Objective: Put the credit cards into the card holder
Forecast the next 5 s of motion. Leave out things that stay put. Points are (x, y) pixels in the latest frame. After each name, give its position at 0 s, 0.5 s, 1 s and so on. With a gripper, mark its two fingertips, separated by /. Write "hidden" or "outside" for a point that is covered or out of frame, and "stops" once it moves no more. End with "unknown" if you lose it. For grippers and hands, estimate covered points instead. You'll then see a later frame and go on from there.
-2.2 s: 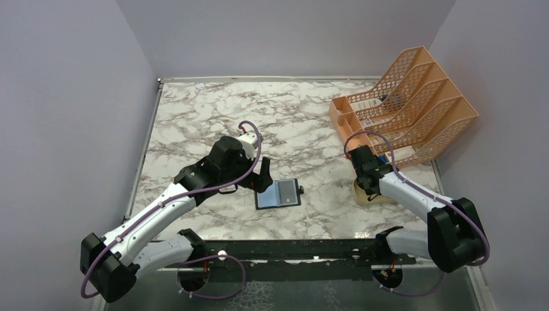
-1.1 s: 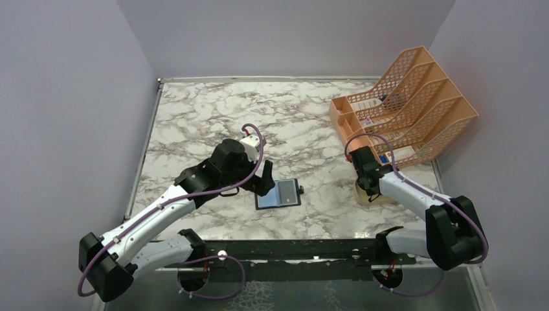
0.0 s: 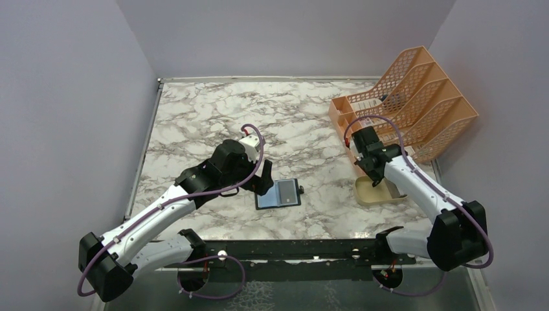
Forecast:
black credit card: hidden hidden (326, 147) (309, 162) (294, 183) (288, 190) stops
robot's left gripper: (251, 172)/(272, 183) (250, 173)/(268, 181) (261, 185)/(261, 185) (261, 193)/(261, 193) (261, 193)/(261, 193) (261, 191)/(261, 191) (259, 192)/(259, 192) (256, 195)/(256, 195) (256, 194)/(256, 194) (257, 193)/(257, 193) (261, 193)/(261, 193)
robot's right gripper: (383, 175)/(384, 174) (371, 157)/(372, 156) (336, 143)/(337, 142) (307, 161)/(308, 161) (295, 181)/(295, 181) (292, 186)/(293, 186) (289, 185)/(290, 185) stops

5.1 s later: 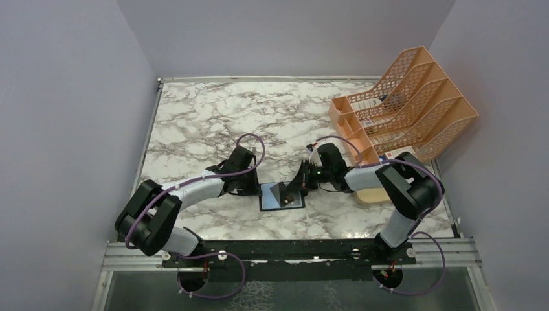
robot's right gripper: (287, 189)/(287, 189) (291, 187)/(291, 188) (292, 188)/(293, 188) (295, 185)/(295, 185) (295, 186)/(296, 186) (288, 189)/(291, 189) (285, 198)/(289, 198) (286, 200)/(287, 199) (284, 198)/(285, 198) (282, 199)/(284, 199) (285, 196)/(292, 195)

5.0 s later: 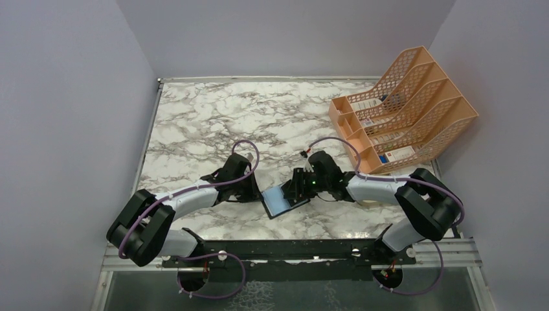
open black card holder with blue sleeves: (285, 198) (286, 198) (287, 197) (287, 197) (288, 197) (289, 197) (291, 197) (293, 196) stops
black credit card: (290, 192) (293, 192) (292, 192) (291, 193) (292, 193) (294, 193) (296, 192) (297, 192) (299, 192) stops
robot's right gripper: (286, 195)/(292, 195) (292, 195)/(293, 195) (290, 195)/(290, 195) (289, 196)/(289, 196) (288, 196)/(289, 196) (288, 196)/(289, 197) (288, 194)/(293, 195) (289, 195)/(294, 195) (290, 193)/(297, 193) (296, 192)/(300, 192) (298, 191)/(303, 191)

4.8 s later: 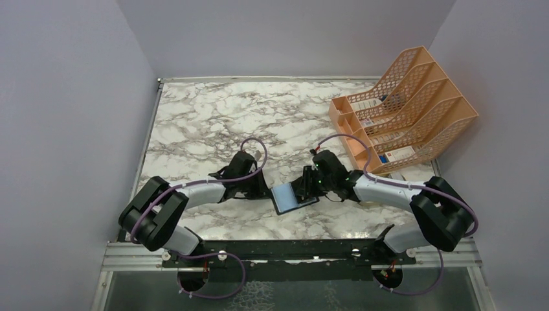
robot's right gripper: (297, 192)/(303, 192) (300, 189)/(305, 189) (308, 185)/(309, 185) (308, 187)/(308, 187) (306, 187)/(307, 187) (304, 187)/(305, 188) (306, 189)/(306, 189) (306, 187)/(306, 187) (305, 189)/(306, 189) (302, 185)/(307, 186) (301, 189)/(310, 190)

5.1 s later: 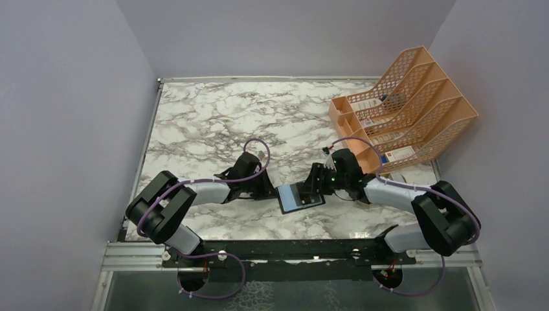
black credit card: (304, 194) (295, 197) stops
robot's left gripper: (277, 195)/(278, 195) (277, 195)/(278, 195) (273, 194)/(277, 193) (265, 173)/(285, 174) (254, 177)/(275, 183) (248, 172)/(270, 182) stops
robot's right gripper: (299, 190)/(308, 191) (289, 196)/(297, 196) (292, 187)/(302, 187) (313, 148)/(327, 147) (356, 143)/(369, 137) (383, 177)/(394, 169) (389, 180)/(398, 173) (389, 181)/(397, 174) (392, 182)/(399, 176) (395, 175)/(398, 173) (384, 165)/(384, 164)

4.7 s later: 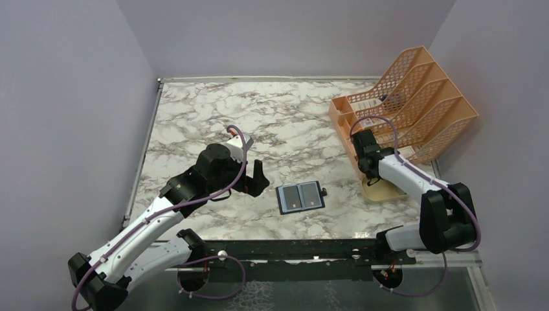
silver credit card with dark stripe: hidden hidden (361, 159) (327, 166) (320, 166) (316, 167) (312, 171) (307, 179) (299, 187) (294, 194) (296, 196)
silver credit card: hidden hidden (361, 159) (327, 166) (322, 165) (318, 165) (317, 169) (317, 175) (319, 180) (321, 186) (327, 190)
robot's left gripper: (247, 172)/(269, 182) (247, 172)/(268, 182) (245, 172)/(265, 179) (272, 176)/(282, 177) (294, 170)/(300, 169) (303, 170)/(306, 170) (307, 170)/(307, 170) (296, 180)/(296, 180) (286, 189)/(286, 189) (292, 193)/(292, 193) (294, 194)/(294, 194)
robot's right gripper: (395, 171)/(396, 170) (376, 157)/(377, 157) (359, 149)/(359, 149) (325, 157)/(326, 157) (323, 154)/(323, 154) (321, 154)/(321, 154) (320, 159)/(320, 159) (320, 159)/(321, 159) (323, 162)/(323, 162) (320, 179)/(321, 179) (327, 179)/(328, 179)

